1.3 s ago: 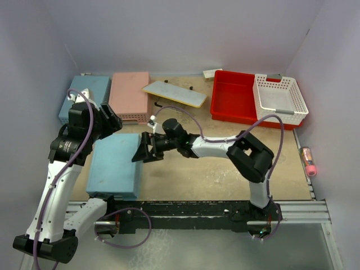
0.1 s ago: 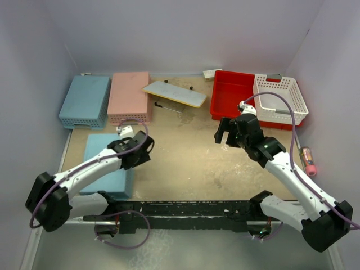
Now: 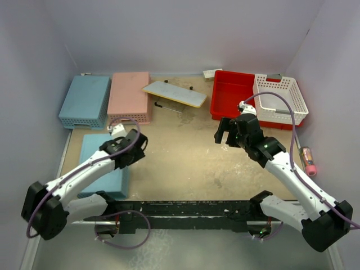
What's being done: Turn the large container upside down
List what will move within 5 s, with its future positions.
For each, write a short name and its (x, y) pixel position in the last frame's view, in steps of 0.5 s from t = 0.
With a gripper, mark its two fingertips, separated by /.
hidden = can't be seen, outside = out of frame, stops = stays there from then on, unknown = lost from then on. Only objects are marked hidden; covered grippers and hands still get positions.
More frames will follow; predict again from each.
light blue basket: (103, 165) (97, 165) (90, 165) (84, 164) (81, 164) (76, 164) stops
white perforated basket: (280, 100) (280, 100) (280, 100) (280, 100) (280, 100) (280, 100) (280, 100) (280, 100) (279, 100) (277, 100) (260, 85)
robot's left gripper: (126, 161)/(139, 155) (120, 155)/(131, 149) (136, 160)/(148, 156) (108, 157)/(117, 149) (111, 159)/(122, 150) (100, 157)/(109, 148) (111, 144)/(122, 138) (107, 156)/(118, 148) (100, 158)/(111, 150) (99, 144)/(110, 136) (103, 127)/(114, 120)
robot's right gripper: (216, 135)/(235, 138) (216, 136)/(236, 138) (214, 137)/(234, 139) (216, 136)/(236, 138) (218, 136)/(238, 138) (221, 136)/(241, 139) (220, 126)/(241, 128) (248, 85)/(269, 92) (249, 85)/(268, 90) (256, 96)/(257, 96) (265, 73)/(265, 73)

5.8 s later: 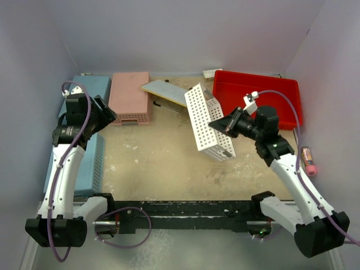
white perforated basket: (210, 122) (185, 118) (161, 128) (168, 148) (177, 155) (179, 154) (180, 155) (170, 158) (147, 150) stops
robot's left gripper: (104, 122)/(115, 114) (104, 122)/(116, 114) (101, 122)/(113, 114) (99, 122)/(111, 114) (99, 123)/(111, 114) (99, 124)/(111, 116) (102, 126)/(114, 118) (105, 124)/(117, 117) (105, 126)/(117, 119) (110, 131)/(122, 124) (118, 135)/(130, 129)
robot's right gripper: (210, 124)/(210, 124) (193, 125)/(193, 125) (177, 135)/(177, 135) (181, 154)/(181, 154) (196, 151)/(196, 152) (205, 157)/(205, 157) (205, 164)/(207, 168) (202, 170)/(205, 173) (162, 156)/(165, 158) (177, 165)/(180, 167) (181, 168)/(184, 170)

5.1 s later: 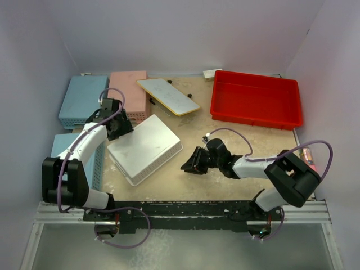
light blue basket: (74, 164) (74, 164) (74, 164) (74, 164) (74, 164) (74, 164) (71, 165) (67, 165) stops
white perforated basket: (145, 150) (154, 156) (154, 156) (154, 158) (152, 159) (140, 159) (129, 160) (119, 160) stops
large red container: (256, 100) (256, 100) (256, 100) (256, 100) (256, 100) (256, 100) (256, 100) (256, 100) (256, 100) (256, 103) (255, 109)
robot's left gripper: (119, 136)/(131, 131) (126, 149)/(138, 145) (122, 147)/(135, 142) (129, 148)/(141, 143) (128, 157)/(141, 152) (121, 133)/(135, 127) (123, 132)/(137, 127) (123, 132)/(137, 127) (129, 131)/(143, 126) stops
robot's right gripper: (181, 168)/(184, 170) (177, 164)/(181, 166) (175, 162)/(179, 164) (180, 161)/(183, 163) (176, 159)/(180, 161) (161, 156)/(165, 158) (163, 165)/(167, 168) (152, 163)/(156, 165) (208, 119)/(217, 122) (232, 103)/(248, 107) (234, 117)/(249, 124)

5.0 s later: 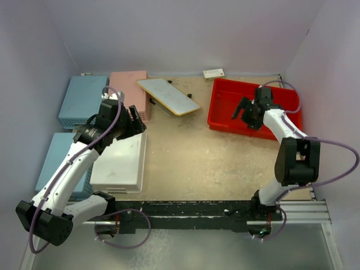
large red container: (255, 110) (252, 125) (251, 132) (250, 136) (249, 132) (246, 126) (246, 129) (246, 135) (246, 139) (247, 139) (244, 135)
robot's left gripper: (132, 131)/(145, 127) (136, 132)/(149, 128) (142, 132)/(156, 129) (143, 133)/(157, 130) (144, 132)/(157, 129) (144, 133)/(158, 130) stops
robot's right gripper: (232, 119)/(247, 127) (224, 136)/(238, 143) (216, 155)/(231, 158) (243, 148)/(262, 157) (221, 156)/(235, 165) (212, 135)/(227, 136) (220, 146)/(238, 149) (205, 162)/(220, 161) (192, 166)/(208, 163) (190, 151)/(201, 150) (199, 146)/(202, 146)

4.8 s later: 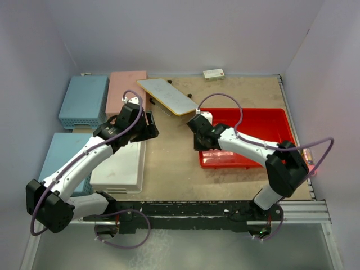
large red container: (248, 138) (239, 131) (206, 114) (184, 104) (194, 116) (225, 125) (249, 142) (246, 148) (233, 147) stops
robot's left gripper: (145, 135)/(158, 132) (143, 135)/(157, 132) (126, 132)/(142, 128) (117, 131)/(133, 124) (118, 128)/(133, 122) (118, 123)/(134, 116) (114, 124)/(130, 117) stops
robot's right gripper: (198, 147)/(200, 147) (200, 141)/(202, 141) (179, 125)/(181, 125) (162, 111)/(164, 112) (185, 122)/(186, 123) (206, 127)/(208, 128) (210, 154)/(213, 154) (199, 162)/(201, 162) (177, 153)/(197, 151) (181, 150)/(191, 149) (183, 152)/(188, 151)

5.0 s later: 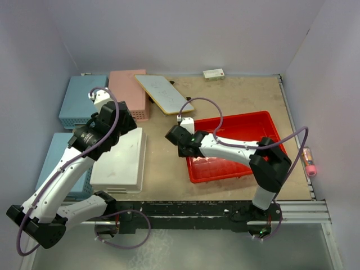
large red container: (233, 147) (235, 148) (207, 132) (177, 127) (168, 124) (180, 136) (184, 145) (189, 152) (193, 162) (194, 165) (205, 166)
robot's left gripper: (115, 126)/(131, 119) (114, 126)/(130, 119) (112, 126)/(128, 119) (103, 124)/(120, 116) (98, 121)/(112, 111) (102, 118)/(116, 108) (105, 116)/(119, 107) (109, 115)/(123, 106) (119, 129)/(133, 122) (138, 150)/(152, 146) (161, 150)/(175, 148)
robot's right gripper: (183, 152)/(187, 151) (186, 153)/(188, 153) (173, 129)/(176, 129) (152, 122)/(154, 123) (157, 110)/(157, 112) (183, 107)/(183, 110) (216, 126)/(213, 133) (231, 129)/(238, 141) (243, 129)/(260, 139) (241, 132)/(258, 140) (243, 129)/(262, 137)

